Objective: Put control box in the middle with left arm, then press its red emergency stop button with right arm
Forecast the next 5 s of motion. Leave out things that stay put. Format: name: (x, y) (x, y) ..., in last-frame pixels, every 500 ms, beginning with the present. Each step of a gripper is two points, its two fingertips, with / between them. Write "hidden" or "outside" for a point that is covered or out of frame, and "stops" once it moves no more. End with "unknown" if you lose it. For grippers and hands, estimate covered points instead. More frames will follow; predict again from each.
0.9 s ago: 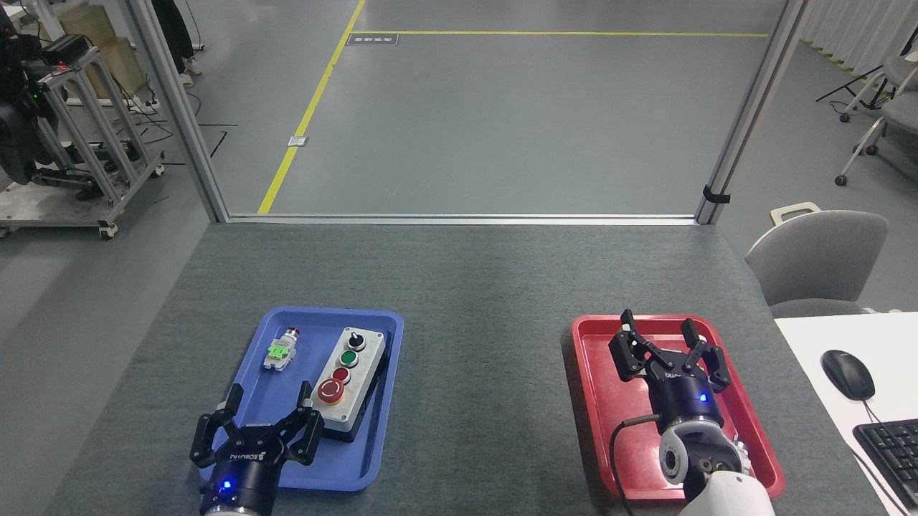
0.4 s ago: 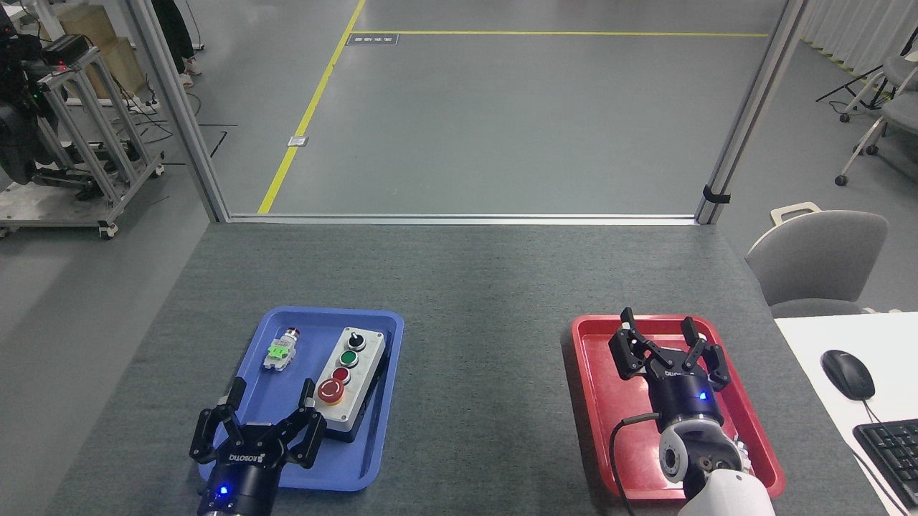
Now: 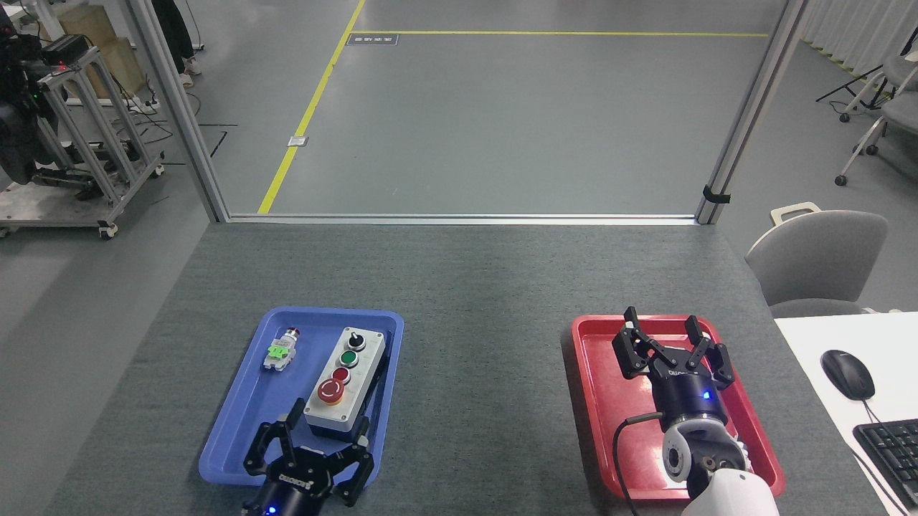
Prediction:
grey control box with buttons: (347, 380) (346, 377) (346, 377) (346, 377) (346, 377) (349, 373) (354, 355) (386, 334) (472, 375) (494, 386) (498, 394)
robot's left gripper: (303, 398)/(361, 413) (322, 395)/(377, 408) (310, 389)/(365, 400) (308, 382)/(362, 393) (310, 380)/(362, 392) (319, 376)/(357, 384) (340, 359)/(340, 359) (388, 333)/(388, 333) (464, 355)/(464, 355) (471, 381)/(517, 398) (391, 369)/(446, 392)
robot's right gripper: (685, 316)/(629, 309) (687, 315)/(630, 308) (687, 315)/(631, 309) (688, 315)/(632, 309) (689, 315)/(633, 308) (690, 314)/(633, 307) (689, 315)/(633, 308) (690, 314)/(633, 308) (691, 314)/(634, 307) (697, 315)/(641, 307) (689, 308)/(656, 303)

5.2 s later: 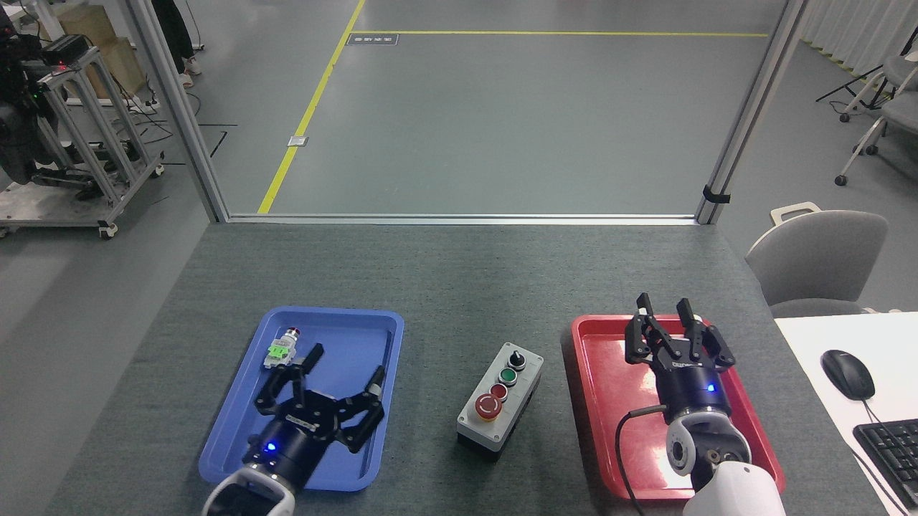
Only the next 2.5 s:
robot's left gripper: (314, 342)/(370, 360) (258, 330)/(315, 330) (265, 338)/(320, 335) (268, 339)/(324, 336) (270, 339)/(325, 337) (272, 381)/(327, 379)
robot's right gripper: (654, 295)/(654, 295) (519, 338)/(519, 338) (478, 376)/(478, 376) (468, 381)/(468, 381) (470, 393)/(470, 393) (574, 300)/(526, 306)

